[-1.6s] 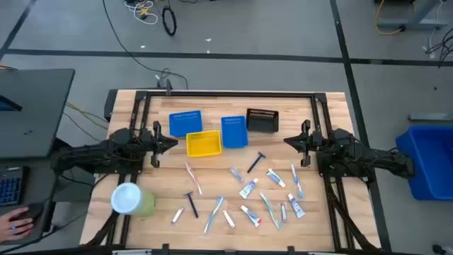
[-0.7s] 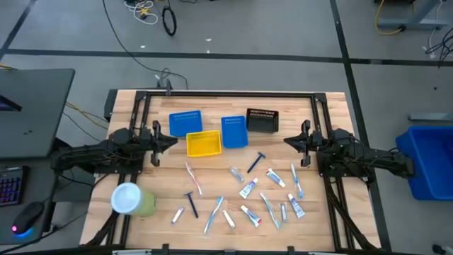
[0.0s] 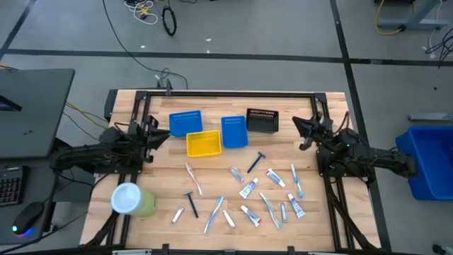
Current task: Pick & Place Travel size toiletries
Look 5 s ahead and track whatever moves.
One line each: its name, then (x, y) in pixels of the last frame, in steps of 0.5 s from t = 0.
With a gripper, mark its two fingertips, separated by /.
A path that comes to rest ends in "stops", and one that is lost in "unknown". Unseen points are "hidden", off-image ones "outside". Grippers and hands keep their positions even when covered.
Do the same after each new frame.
pink wrapped toothbrush: (193, 178) (193, 178) (193, 178) (193, 178) (194, 178) (196, 172) (200, 147) (189, 121) (187, 118) (186, 121) (187, 121)
robot's left gripper: (171, 132)/(170, 135) (183, 134)/(182, 141) (196, 160)/(194, 166) (195, 177)/(193, 182) (195, 176)/(192, 182) (195, 177)/(195, 178) (198, 147)/(198, 148) (190, 120)/(190, 122) (190, 118)/(191, 119) (187, 119)/(189, 121) (190, 116)/(194, 121)
robot's right gripper: (293, 118)/(293, 117) (274, 127)/(275, 121) (250, 133)/(252, 127) stops

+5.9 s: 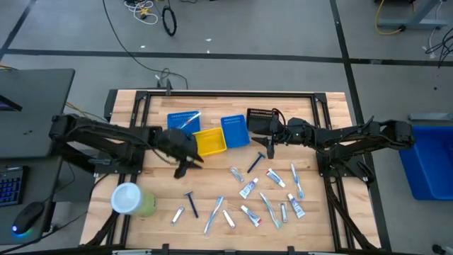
dark blue razor: (192, 204) (192, 204) (192, 204) (194, 203) (202, 184) (210, 138) (211, 128) (210, 141) (210, 146) stops
robot's left gripper: (204, 163)/(202, 169) (200, 191)/(197, 198) (196, 202)/(190, 209) (194, 204)/(192, 207) (203, 188)/(202, 190) (206, 130)/(206, 132) (210, 126)/(211, 128) (210, 140)/(211, 142) (208, 142)/(209, 145) (211, 133)/(213, 138) (199, 135)/(199, 140)
robot's right gripper: (252, 139)/(253, 133) (252, 138)/(253, 133) (252, 138)/(253, 133) (252, 138)/(253, 133) (252, 138)/(253, 133) (252, 139)/(253, 135) (252, 140)/(254, 136) (252, 143)/(253, 138) (252, 143)/(253, 138) (251, 142)/(252, 137) (246, 147)/(247, 141)

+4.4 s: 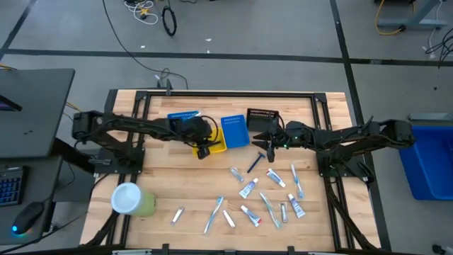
silver nail clipper: (237, 174) (237, 174) (237, 174) (237, 174) (237, 174) (237, 174) (227, 176) (230, 147) (234, 130) (232, 137) (231, 138)
robot's left gripper: (211, 138)/(213, 142) (200, 132)/(201, 138) (197, 139)/(198, 144) stops
robot's right gripper: (252, 143)/(253, 138) (247, 145)/(248, 139) (233, 158)/(234, 152) (232, 177)/(234, 170) (236, 179)/(239, 171) (237, 179)/(239, 175) (228, 176)/(228, 173) (228, 134)/(230, 132) (235, 133)/(238, 131) (232, 137)/(236, 133) (229, 137)/(233, 130)

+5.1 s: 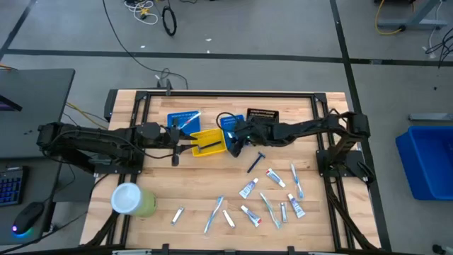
blue and white toothpaste tube: (248, 188) (248, 188) (248, 188) (248, 188) (248, 188) (248, 188) (248, 187) (249, 164) (251, 130) hidden (258, 127)
robot's right gripper: (228, 139)/(232, 133) (231, 167)/(232, 160) (240, 187)/(240, 179) (241, 190)/(241, 182) (249, 197)/(246, 186) (251, 197)/(247, 186) (250, 193)/(248, 188) (243, 181)/(243, 177) (254, 122)/(257, 119) (257, 119)/(260, 116) (256, 123)/(261, 117)

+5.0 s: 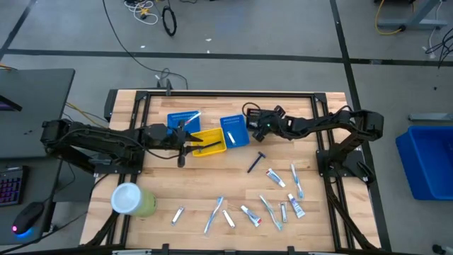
blue wrapped toothbrush: (214, 215) (214, 215) (214, 215) (214, 215) (214, 215) (212, 212) (197, 162) (189, 123) stops
robot's left gripper: (203, 141)/(203, 147) (204, 151)/(203, 157) (218, 177)/(216, 183) (217, 197)/(217, 206) (214, 207)/(216, 215) (210, 205)/(210, 207) (197, 158)/(197, 159) (190, 122)/(190, 123) (193, 118)/(193, 119) (187, 115)/(190, 120) (200, 128)/(202, 134)
robot's right gripper: (256, 123)/(261, 117) (242, 126)/(247, 120) (241, 131)/(244, 125) (239, 129)/(243, 123) (239, 130)/(242, 125) (239, 130)/(242, 124) (238, 129)/(241, 123) (236, 127)/(239, 120) (236, 126)/(239, 120) (236, 126)/(239, 120) (234, 136)/(235, 130)

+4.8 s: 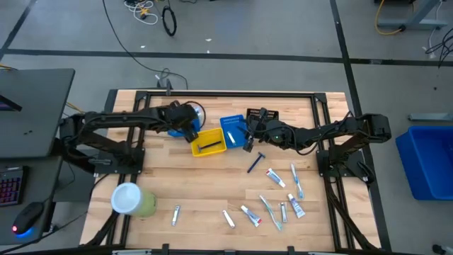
dark blue razor: (256, 162) (256, 162) (256, 162) (256, 162) (255, 163) (245, 161) (231, 155) (231, 152) stops
robot's left gripper: (191, 118)/(195, 124) (197, 141)/(198, 148) (190, 142)/(190, 149) (191, 140)/(192, 148) (191, 140)/(192, 147) (191, 140)/(192, 147) (195, 146)/(194, 153) (215, 150)/(215, 157) (224, 150)/(224, 157) (225, 146)/(226, 154) (221, 148)/(222, 155)
robot's right gripper: (236, 127)/(239, 121) (232, 153)/(232, 146) (242, 166)/(243, 158) (255, 166)/(255, 157) (256, 167)/(255, 160) (246, 167)/(246, 166) (230, 154)/(230, 153) stops

